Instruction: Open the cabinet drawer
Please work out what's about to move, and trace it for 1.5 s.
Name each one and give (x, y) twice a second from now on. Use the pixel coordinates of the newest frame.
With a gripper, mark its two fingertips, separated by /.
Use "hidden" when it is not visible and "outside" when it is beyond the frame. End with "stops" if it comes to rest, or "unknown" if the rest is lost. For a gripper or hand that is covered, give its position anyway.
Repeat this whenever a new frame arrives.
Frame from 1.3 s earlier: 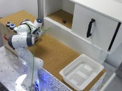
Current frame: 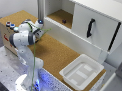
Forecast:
gripper: (35, 35)/(33, 33) (35, 35)/(34, 34) (36, 35)/(35, 34) (37, 36)/(36, 35)

